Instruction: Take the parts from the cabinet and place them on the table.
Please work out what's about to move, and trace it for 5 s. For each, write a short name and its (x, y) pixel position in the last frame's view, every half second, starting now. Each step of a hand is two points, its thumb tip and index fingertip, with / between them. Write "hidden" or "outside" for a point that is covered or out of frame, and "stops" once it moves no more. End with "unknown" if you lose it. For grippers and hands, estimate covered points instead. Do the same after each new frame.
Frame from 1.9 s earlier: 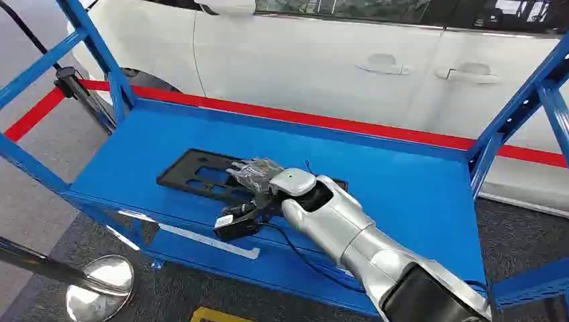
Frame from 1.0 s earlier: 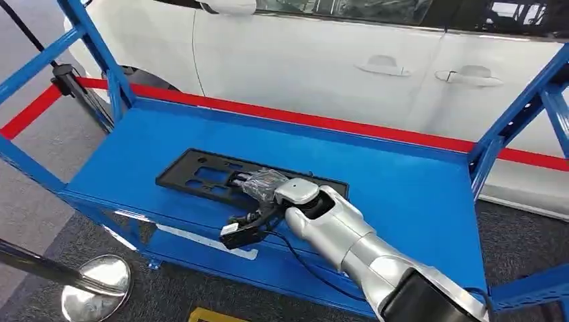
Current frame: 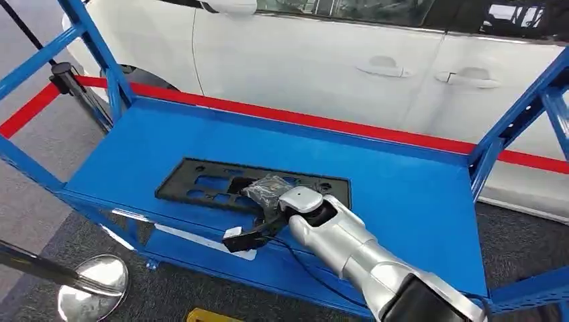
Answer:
black license plate holder: (254, 187) (252, 170) (249, 154) (242, 96) (275, 53) (289, 46) (302, 43) (308, 40) stops
robot hand: (258, 206)/(243, 191) (253, 188)/(237, 170) (249, 169)/(232, 149) (256, 125)/(237, 98) (296, 89)/(278, 53) (310, 82)/(292, 44) (317, 79)/(297, 43) stops

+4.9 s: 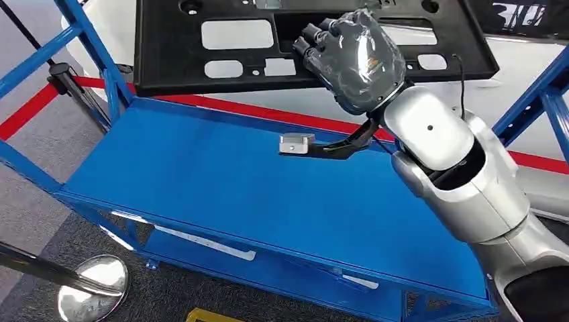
black license plate holder: (311, 37) (310, 39) (313, 38) (316, 38) (317, 37) (309, 39) (324, 36) (335, 31) (346, 27) (357, 22) (362, 20)
robot hand: (317, 77)/(296, 44) (316, 79)/(295, 45) (318, 78)/(298, 45) (321, 78)/(301, 44) (323, 77)/(302, 44) (319, 79)/(299, 45) (329, 77)/(309, 44) (339, 74)/(318, 40) (349, 70)/(328, 35) (358, 66)/(337, 30) (362, 63)/(341, 27)

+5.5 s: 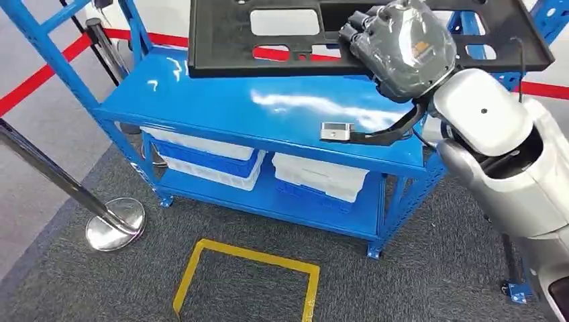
black license plate holder: (366, 22) (370, 19) (373, 15) (365, 22) (370, 25) (369, 26) (366, 26) (363, 26) (362, 20) (361, 12) (375, 8)
robot hand: (365, 66)/(343, 30) (367, 63)/(346, 27) (369, 60)/(350, 23) (363, 66)/(342, 32) (366, 68)/(345, 35) (365, 68)/(344, 35) (361, 68)/(341, 35) (358, 68)/(338, 34) (352, 53)/(331, 22) (345, 34)/(323, 8) (356, 22)/(335, 1)

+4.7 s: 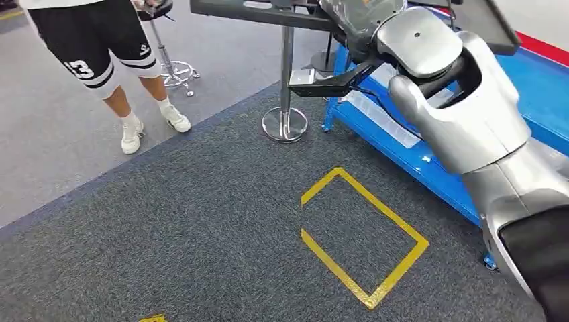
black license plate holder: (360, 9) (384, 7) (402, 4) (415, 1) (423, 0) (428, 0) (429, 0) (430, 0) (421, 0) (430, 0) (425, 0)
robot hand: (342, 27)/(320, 2) (365, 19)/(344, 1) outside outside outside outside outside outside outside outside outside

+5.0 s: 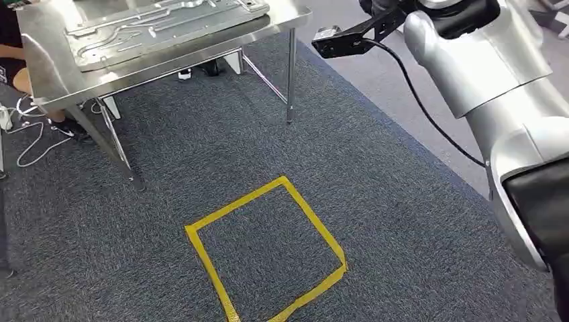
black license plate holder: (425, 0) (429, 0) (435, 0) (442, 0) (442, 0) (444, 0) (448, 0) stops

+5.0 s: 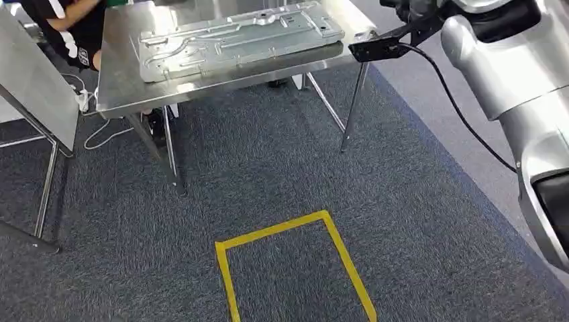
black license plate holder: (450, 0) (447, 0) (446, 0) (443, 2) (441, 7) (438, 10) (439, 10) (438, 10) (443, 11) (439, 11) (438, 13)
robot hand: (402, 11)/(403, 0) (400, 12)/(401, 0) (404, 19)/(404, 0) (402, 20)/(401, 0) (407, 25)/(402, 0) (406, 27)/(400, 1) stops

